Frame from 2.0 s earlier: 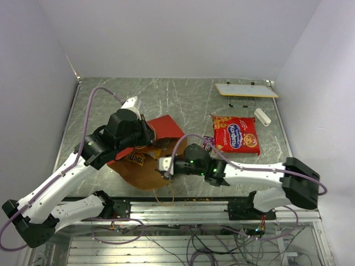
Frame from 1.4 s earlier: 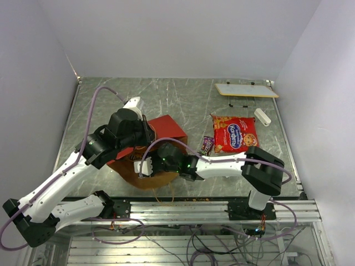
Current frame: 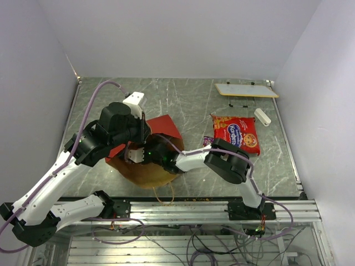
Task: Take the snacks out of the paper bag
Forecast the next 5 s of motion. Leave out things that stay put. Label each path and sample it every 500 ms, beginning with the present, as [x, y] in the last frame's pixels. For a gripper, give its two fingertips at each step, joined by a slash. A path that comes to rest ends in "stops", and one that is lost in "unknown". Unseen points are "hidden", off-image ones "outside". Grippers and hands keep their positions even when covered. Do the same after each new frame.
small yellow snack packet: hidden hidden hidden [171, 151] [179, 148] [187, 147] [194, 146] [195, 146] [195, 146] [196, 143] [196, 142]
right gripper: [127, 151]/[126, 157] [128, 152]/[128, 156] [147, 152]/[147, 155] [169, 152]/[169, 155] [183, 149]/[182, 151] [190, 146]/[188, 148] [197, 144]/[194, 145] [199, 140]/[191, 141] [199, 136]/[190, 138] [174, 154]/[169, 163] [142, 157]/[142, 166]

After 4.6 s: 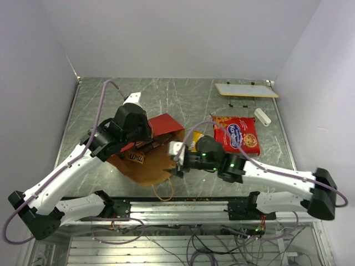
left gripper: [151, 136]/[149, 139] [150, 131]/[148, 134] [147, 130]/[144, 132] [145, 130]/[143, 132] [144, 132]/[141, 134] [144, 132]/[141, 134] [148, 132]/[145, 134] [147, 134]/[144, 136] [147, 136]/[144, 139] [146, 137]/[144, 139] [144, 137]/[141, 139]
right gripper: [167, 160]/[164, 170] [135, 156]/[136, 165] [128, 148]/[129, 156] [127, 147]/[129, 156] [128, 148]/[130, 156] [129, 148]/[132, 155] [132, 151]/[134, 159] [129, 158]/[132, 166] [124, 158]/[128, 166] [123, 155]/[125, 161] [125, 152]/[126, 156]

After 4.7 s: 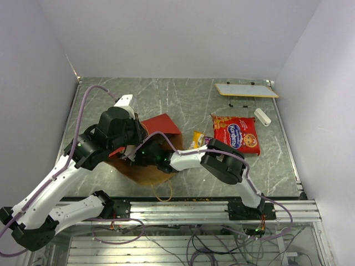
yellow M&M's packet: hidden hidden hidden hidden hidden [167, 145] [184, 118] [189, 126] [194, 135] [198, 144] [198, 144]
right gripper: [123, 154]/[124, 158] [128, 151]/[128, 155] [136, 150]/[135, 153] [148, 149]/[146, 152] [159, 149]/[158, 152] [172, 147]/[171, 150] [187, 122]/[185, 123] [192, 126]/[189, 129] [197, 133]/[193, 137] [202, 138]/[197, 144] [191, 135]/[183, 147]

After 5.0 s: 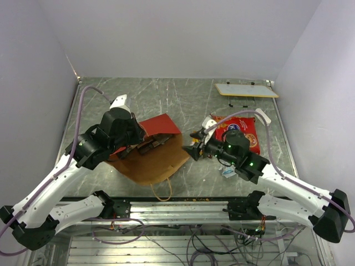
red and brown paper bag: [149, 151] [148, 150] [146, 150] [145, 154] [144, 156] [143, 157] [144, 156] [145, 153] stops
brown snack packet: [132, 149] hidden hidden hidden hidden hidden hidden hidden [166, 139] [197, 109] [208, 131]
left gripper: [144, 137]/[141, 139] [144, 137]/[141, 140] [145, 138]/[142, 141] [145, 137]/[143, 140] [146, 136]/[143, 139] [145, 136]/[143, 138] [145, 134]/[143, 137] [145, 133]/[143, 136] [146, 131]/[144, 135] [147, 131]/[145, 135] [149, 130]/[147, 134]
right gripper: [190, 135]/[182, 147] [152, 161]/[151, 172] [133, 174]/[137, 184] [125, 168]/[129, 177] [119, 164]/[122, 171] [115, 163]/[118, 169] [122, 161]/[123, 164] [144, 154]/[144, 157] [168, 140]/[167, 143] [200, 107]/[198, 109] [211, 125]/[208, 126]

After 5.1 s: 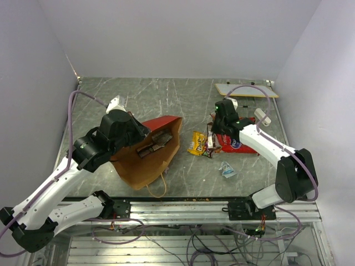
left gripper: [150, 130]/[148, 134] [154, 127]/[151, 131] [156, 120]/[154, 124] [157, 120]/[155, 124] [158, 120]/[156, 124] [156, 121]/[154, 124] [153, 121]/[151, 124] [156, 119]/[154, 122] [159, 119]/[157, 122] [162, 120]/[160, 123] [155, 125]/[153, 128]
right gripper: [214, 130]/[211, 131] [216, 135]/[210, 136] [214, 123]/[208, 123] [202, 122]/[195, 125] [190, 120]/[183, 127] [174, 137]/[170, 146] [156, 158]/[158, 168] [150, 163]/[154, 172] [146, 160]/[151, 169] [140, 160]/[144, 165] [140, 157]/[142, 162]

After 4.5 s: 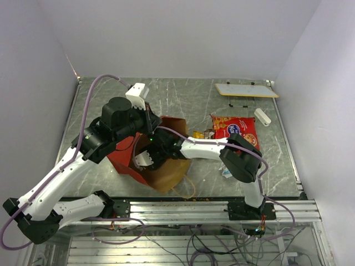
red and brown paper bag: [150, 155] [149, 153] [148, 151] [148, 148] [149, 147] [151, 146] [151, 145] [151, 146] [151, 148] [152, 153] [152, 152]
dark chocolate bar: hidden hidden hidden [152, 144] [170, 120] [189, 120] [201, 137] [200, 143] stops
left gripper: [162, 120]/[160, 124] [155, 125]/[152, 129] [147, 130]/[144, 133] [149, 130]/[146, 133] [149, 134]/[147, 138] [150, 135]/[148, 139] [150, 135]/[148, 138] [150, 135]/[148, 138] [151, 132]/[148, 135] [155, 128]/[153, 131] [156, 128]/[153, 131]
right gripper: [140, 160]/[143, 165] [140, 157]/[142, 161] [141, 154]/[141, 157] [152, 147]/[151, 150] [170, 123]/[168, 125] [189, 119]/[187, 120] [202, 128]/[199, 129] [202, 133]/[199, 134] [206, 134]/[200, 134] [202, 127]/[195, 129] [185, 127]/[180, 134]

